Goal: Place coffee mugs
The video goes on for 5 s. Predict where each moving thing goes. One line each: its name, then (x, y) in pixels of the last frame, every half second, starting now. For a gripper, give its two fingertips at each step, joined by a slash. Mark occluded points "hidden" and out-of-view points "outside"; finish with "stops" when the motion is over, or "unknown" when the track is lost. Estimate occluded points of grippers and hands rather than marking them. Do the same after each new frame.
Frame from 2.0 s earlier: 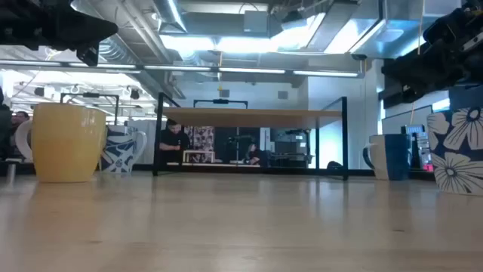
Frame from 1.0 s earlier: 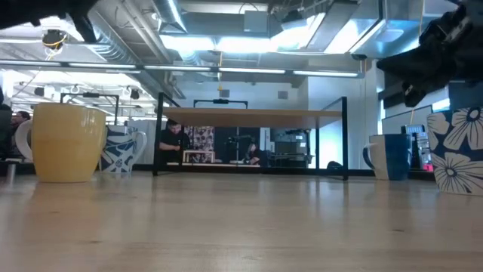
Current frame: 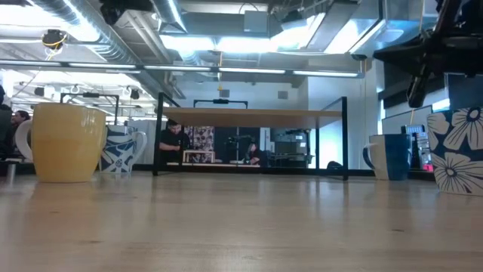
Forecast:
yellow and white mug: (64, 143) (64, 143) (64, 143) (64, 143) (63, 143) (108, 106) (140, 116) (152, 144) stops
robot's left gripper: (152, 9)/(152, 9) (110, 75)/(111, 67) (80, 111)/(75, 108) (84, 127)/(77, 125) (84, 133)/(83, 132) (116, 100)/(116, 100) (136, 108)/(138, 107) (129, 132)/(131, 132) (127, 118)/(138, 117) (170, 33)/(179, 26) (143, 41)/(161, 24)
robot's right gripper: (373, 55)/(373, 55) (371, 68)/(371, 68) (372, 69)/(371, 85) (372, 68)/(371, 85) (372, 69)/(371, 85) (372, 70)/(371, 84) (372, 70)/(371, 85) (373, 69)/(371, 84) (374, 68)/(372, 83) stops

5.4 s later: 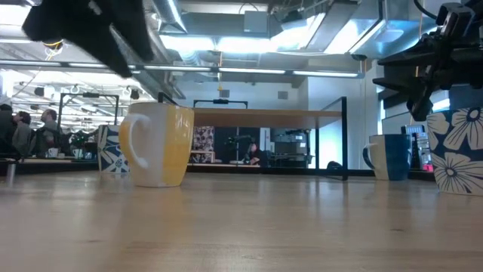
yellow and white mug: (156, 144) (156, 144) (157, 144) (165, 133) (178, 105) (210, 51) (217, 48) (209, 65) (202, 82) (196, 95) (196, 95)
robot's left gripper: (130, 80)/(148, 66) (115, 114)/(135, 110) (128, 132)/(148, 132) (141, 135)/(148, 135) (147, 118)/(153, 117) (198, 30)/(203, 29) (203, 41)/(207, 41) (197, 53)/(200, 53) (196, 78)/(200, 78) (191, 89)/(195, 89) (190, 91)/(194, 91)

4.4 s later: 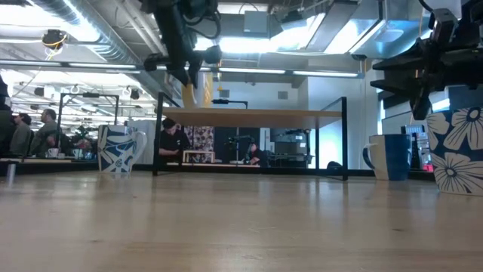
robot's left gripper: (192, 87)/(195, 87) (190, 91)/(194, 91) (188, 91)/(196, 90) (190, 93)/(198, 92) (187, 94)/(200, 92) (187, 62)/(199, 57) (195, 28)/(201, 13) (196, 43)/(197, 22) (192, 43)/(191, 22) stops
robot's right gripper: (372, 71)/(371, 85) (372, 71)/(371, 85) (372, 71)/(371, 85) (372, 71)/(371, 84) (372, 71)/(371, 84) (372, 71)/(371, 84) (377, 38)/(372, 53) (343, 32)/(342, 46) (375, 9)/(371, 32) outside outside

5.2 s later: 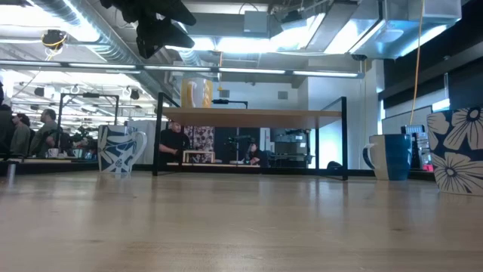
red and white mug: hidden hidden hidden (367, 48) (335, 107) (320, 140) (315, 148) stops
robot's right gripper: outside outside outside (360, 49)/(360, 49) (325, 107)/(325, 107) (310, 135)/(310, 135) (308, 142)/(307, 142) (322, 73)/(326, 82) (350, 17)/(365, 33) outside/(382, 7) (322, 47)/(351, 67)

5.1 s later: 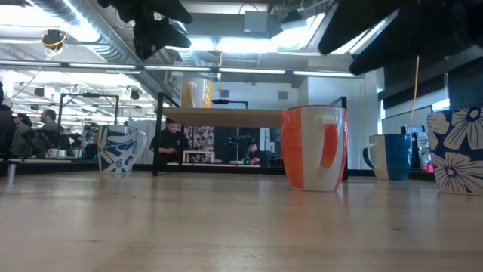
red and white mug: (315, 148) (315, 148) (313, 148) (310, 148) (300, 111) (267, 64) (239, 65) (240, 75) (238, 81) (232, 90) (228, 96)
robot's left gripper: (190, 44)/(189, 23) (187, 39)/(182, 16) (186, 39)/(182, 16) (183, 44)/(179, 21) (168, 33)/(161, 8) (142, 19)/outside (140, 17)/outside (142, 21)/(138, 2) stops
robot's right gripper: (318, 55)/(347, 73) (320, 113)/(351, 119) (302, 133)/(333, 138) (318, 141)/(323, 141) (310, 93)/(314, 94) (263, 40)/(267, 42) (243, 59)/(246, 59) (245, 68)/(248, 68) (234, 81)/(236, 82) (228, 92)/(230, 93) (226, 93)/(231, 94)

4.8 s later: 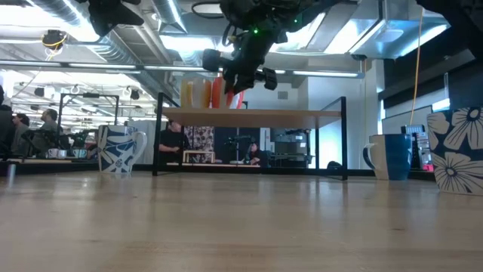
blue and white two-tone mug: (389, 157) (389, 157) (389, 157) (389, 157) (389, 157) (389, 157) (389, 157) (389, 157) (387, 142) (383, 117) (380, 92)
robot's left gripper: (143, 23)/(139, 5) (143, 23)/(139, 5) (142, 23)/(139, 5) (141, 24)/(138, 6) (137, 27)/(132, 10) (137, 29)/(135, 11) stops
robot's right gripper: (228, 92)/(230, 93) (222, 92)/(233, 95) (220, 80)/(235, 85) (237, 30)/(251, 39) (313, 43)/(328, 51) (358, 87)/(374, 90) (366, 114)/(382, 115) (365, 141)/(380, 141) (373, 146)/(374, 146) (371, 129)/(371, 129) (364, 77)/(364, 77)

